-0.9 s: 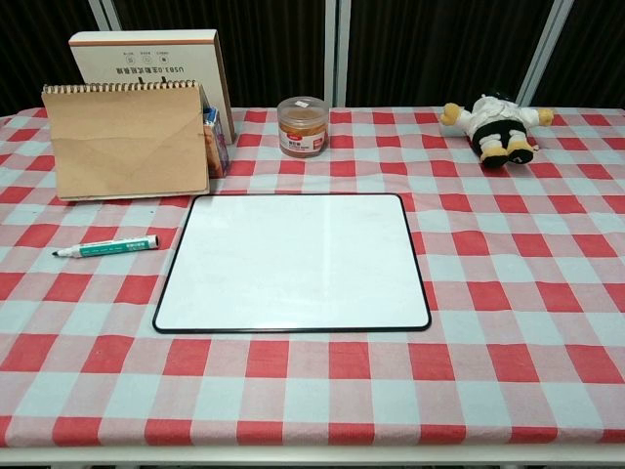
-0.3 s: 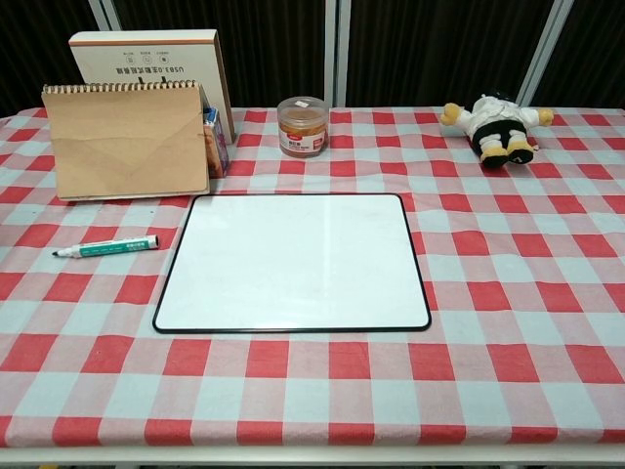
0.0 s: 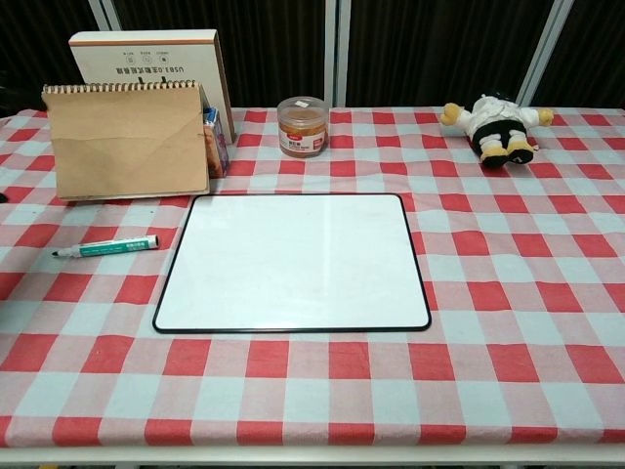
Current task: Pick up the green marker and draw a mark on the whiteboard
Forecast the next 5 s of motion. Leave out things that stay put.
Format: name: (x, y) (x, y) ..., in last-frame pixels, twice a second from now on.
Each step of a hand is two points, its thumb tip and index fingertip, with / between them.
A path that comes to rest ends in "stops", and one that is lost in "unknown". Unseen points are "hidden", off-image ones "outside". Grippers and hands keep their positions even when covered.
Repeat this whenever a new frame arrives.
green and white marker: (107, 247) (107, 247) (107, 247) (107, 247) (107, 247) (137, 227) (209, 202) (265, 209) (264, 223) (260, 223) (259, 226)
left robot hand: (6, 199)/(31, 113) (125, 232)/(145, 191) (142, 257)/(154, 228) (127, 255)/(136, 234) (122, 255)/(128, 238) (151, 230)/(154, 213) (217, 201)/(216, 189) (271, 210)/(266, 200) (272, 224)/(268, 213) stops

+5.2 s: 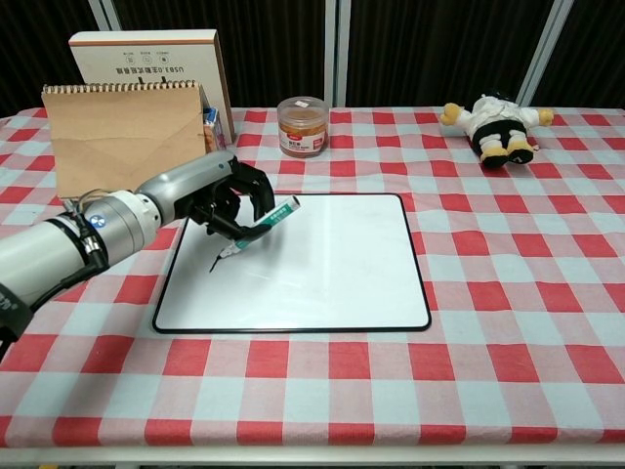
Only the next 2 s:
green and white marker: (259, 228) (305, 244) (208, 176) (96, 220) (99, 237)
left robot hand: (269, 228)/(264, 217) (313, 244)/(310, 234) (216, 180)/(217, 164) (103, 230)/(112, 214) outside

